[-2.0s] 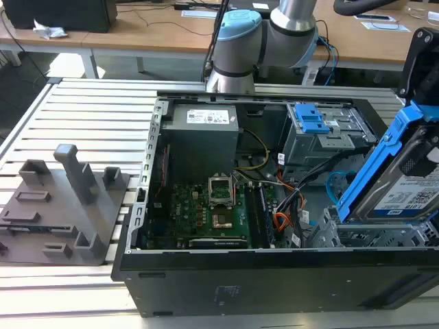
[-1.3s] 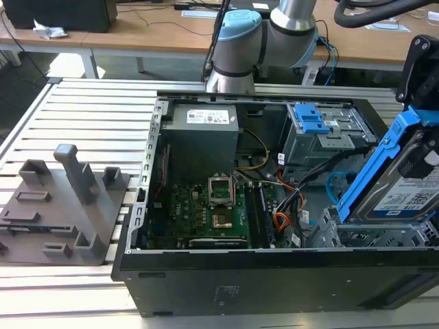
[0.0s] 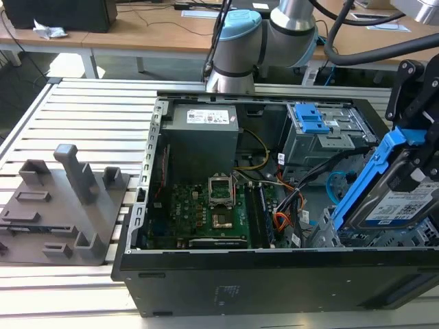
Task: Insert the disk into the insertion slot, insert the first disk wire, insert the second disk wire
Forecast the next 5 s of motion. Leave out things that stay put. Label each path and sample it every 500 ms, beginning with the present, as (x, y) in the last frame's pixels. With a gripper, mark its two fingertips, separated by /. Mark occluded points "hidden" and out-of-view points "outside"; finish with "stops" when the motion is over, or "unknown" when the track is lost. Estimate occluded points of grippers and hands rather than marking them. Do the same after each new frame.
hard disk in blue caddy: (402, 186) (402, 184) (404, 180) (405, 175) (403, 175) (401, 175) (399, 176) (396, 177) (392, 180) (388, 183) (382, 189)
gripper: (387, 166)/(400, 185) (387, 166)/(399, 186) (387, 159)/(399, 177) (390, 154)/(402, 172) (389, 157)/(401, 174) (387, 159)/(399, 177) (388, 157)/(399, 174) (381, 157)/(393, 174) (379, 158)/(390, 176) (376, 163)/(387, 180) (371, 170)/(381, 187)

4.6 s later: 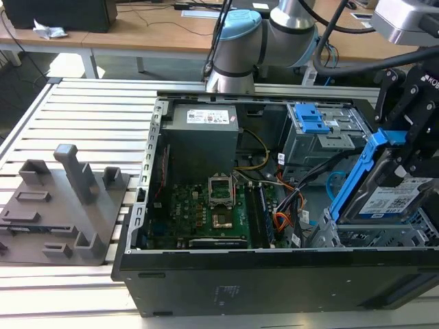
hard disk in blue caddy: (387, 184) (381, 190) (377, 194) (375, 197) (361, 218) (350, 234) stops
gripper: (375, 164)/(386, 181) (370, 171)/(380, 189) (366, 177)/(376, 194) (364, 181)/(373, 198) (364, 181)/(373, 198) (363, 178)/(375, 200) (365, 183)/(372, 196) (368, 189)/(368, 190) (368, 189)/(368, 190) (370, 189)/(370, 189) (379, 188)/(379, 188)

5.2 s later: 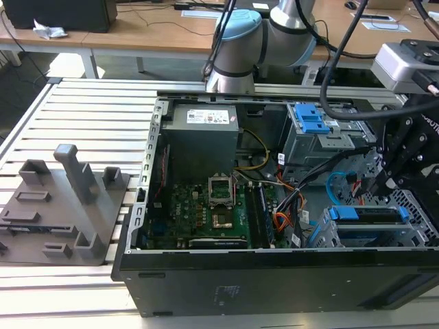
gripper: (378, 191)/(379, 191) (377, 197)/(377, 197) (377, 199)/(377, 200) (377, 199)/(378, 200) (375, 195)/(380, 204) (373, 191)/(382, 208) (376, 191)/(385, 208) (382, 187)/(392, 203) (383, 185)/(393, 202) (383, 185)/(393, 201) (379, 178)/(389, 194)

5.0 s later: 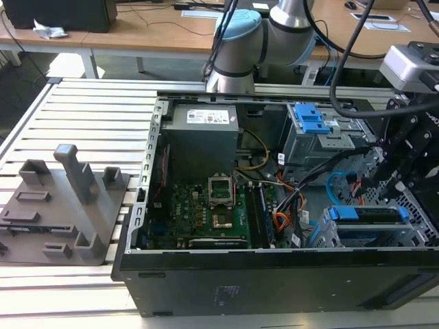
gripper: (379, 178)/(389, 194) (376, 173)/(385, 188) (371, 165)/(380, 180) (369, 160)/(377, 173) (369, 160)/(377, 173) (368, 163)/(376, 176) (368, 167)/(375, 180) (365, 171)/(372, 184) (365, 172)/(372, 184) (367, 177)/(369, 180) (367, 177)/(369, 180)

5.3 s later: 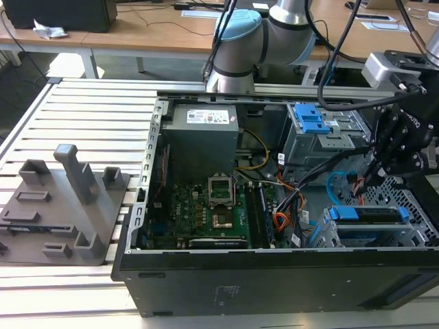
red and orange disk power wire with black connector: (364, 188) (365, 192) (367, 195) (368, 196) (368, 197) (368, 197) (368, 198) (368, 199) stops
gripper: (371, 177)/(373, 180) (374, 182)/(376, 185) (379, 191)/(381, 194) (381, 193)/(383, 197) (380, 193)/(382, 197) (379, 195)/(381, 198) (379, 196)/(380, 200) (379, 198)/(381, 202) (382, 200)/(384, 204) (383, 201)/(385, 205) (384, 203)/(386, 207)

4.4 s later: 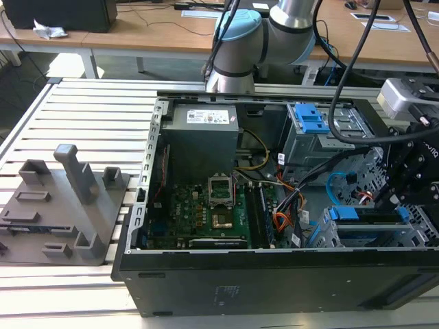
gripper: (383, 201)/(385, 205) (384, 203)/(386, 207) (384, 205)/(386, 209) (385, 205)/(387, 209) (385, 206)/(387, 210) (384, 203)/(388, 211) (395, 189)/(400, 197) (398, 193)/(398, 193) (397, 193)/(398, 193) (385, 193)/(385, 193) (372, 193)/(372, 193)

